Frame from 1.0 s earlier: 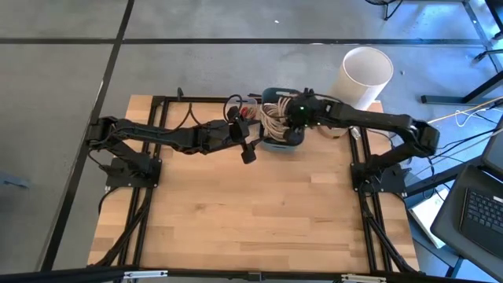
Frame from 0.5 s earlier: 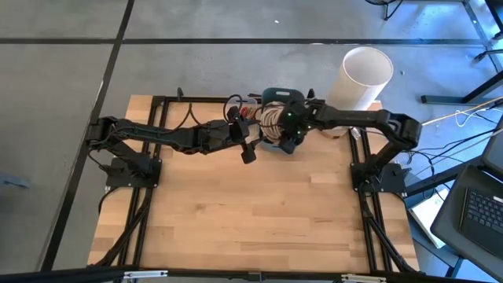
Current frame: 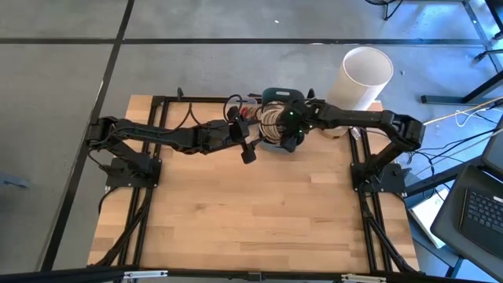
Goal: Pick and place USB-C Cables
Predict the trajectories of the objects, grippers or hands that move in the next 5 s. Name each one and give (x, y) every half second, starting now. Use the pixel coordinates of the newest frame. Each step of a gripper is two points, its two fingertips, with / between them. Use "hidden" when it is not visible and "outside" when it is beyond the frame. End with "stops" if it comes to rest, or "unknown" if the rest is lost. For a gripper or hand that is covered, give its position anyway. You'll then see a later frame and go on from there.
robot's left gripper: (261, 121)/(267, 136) (261, 121)/(267, 136) (261, 121)/(267, 136) (273, 147)/(269, 162) (223, 167)/(219, 184) (216, 156)/(218, 170) (203, 146)/(205, 159) (203, 148)/(206, 161) (202, 151)/(205, 164) (202, 148)/(205, 161) (200, 139)/(204, 150)
robot's right gripper: (280, 138)/(283, 132) (284, 128)/(287, 119) (297, 175)/(294, 164) (278, 179)/(276, 167) (307, 188)/(305, 180) (299, 177)/(298, 169) (320, 169)/(319, 161) (313, 175)/(312, 168) (313, 176)/(312, 168) (314, 170)/(313, 163) (316, 152)/(318, 145)

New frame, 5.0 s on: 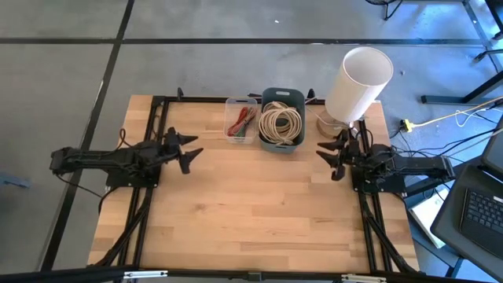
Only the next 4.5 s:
robot's left gripper: (199, 138)/(204, 149) (192, 127)/(197, 137) (192, 127)/(197, 136) (200, 146)/(200, 160) stops

